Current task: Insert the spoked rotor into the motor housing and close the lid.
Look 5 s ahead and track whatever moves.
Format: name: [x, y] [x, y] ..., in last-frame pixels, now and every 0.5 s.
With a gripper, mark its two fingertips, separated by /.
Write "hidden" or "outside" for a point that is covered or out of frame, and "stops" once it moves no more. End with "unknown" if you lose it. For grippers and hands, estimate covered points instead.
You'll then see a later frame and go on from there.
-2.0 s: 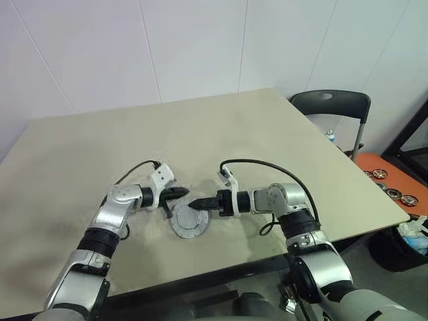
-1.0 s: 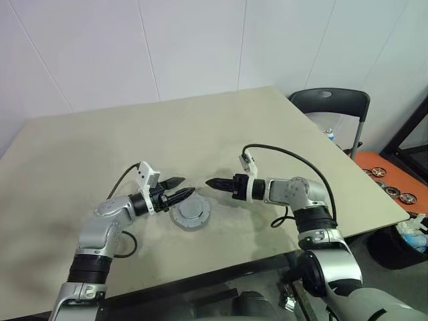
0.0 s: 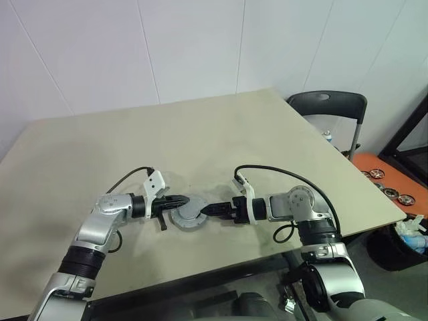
grey round motor housing with lid: [189, 213] [187, 213] [184, 212] [182, 211] [176, 213] [175, 205] [180, 181] [188, 162] [189, 159] [187, 158] [170, 154]
left gripper: [190, 199]/[184, 201] [189, 198]/[183, 201] [184, 197]/[179, 200] [183, 197]/[177, 199] [176, 196]/[171, 199] [168, 175]/[163, 178] [158, 161]/[154, 165] [164, 166]/[162, 172] [181, 157]/[179, 165] [192, 150]/[189, 160] [172, 146]/[170, 155]
right gripper: [200, 211]/[205, 213] [197, 209]/[202, 212] [187, 205]/[197, 211] [186, 206]/[195, 212] [185, 204]/[192, 210] [185, 197]/[191, 203] [191, 176]/[196, 182] [199, 160]/[203, 167] [200, 158]/[203, 166] [199, 156]/[203, 165] [199, 151]/[203, 162]

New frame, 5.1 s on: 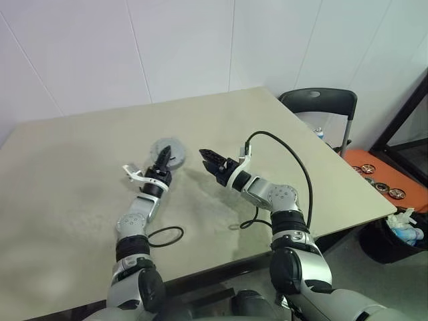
grey round motor housing with lid: [168, 154] [126, 169] [109, 178] [105, 181] [118, 176] [118, 176] [118, 176] [120, 176] [123, 175] stops
left gripper: [169, 145]/[168, 154] [127, 159]/[129, 167] [113, 167]/[116, 177] [102, 164]/[100, 180] [90, 153]/[78, 174] [132, 155]/[108, 157] [156, 173]/[135, 165] [167, 183]/[147, 169] stops
right gripper: [199, 150]/[203, 162] [197, 151]/[200, 162] [195, 152]/[199, 163] [193, 153]/[197, 164] [189, 155]/[195, 165] [192, 166]/[202, 165] [198, 173]/[213, 161] [201, 176]/[218, 160] stops

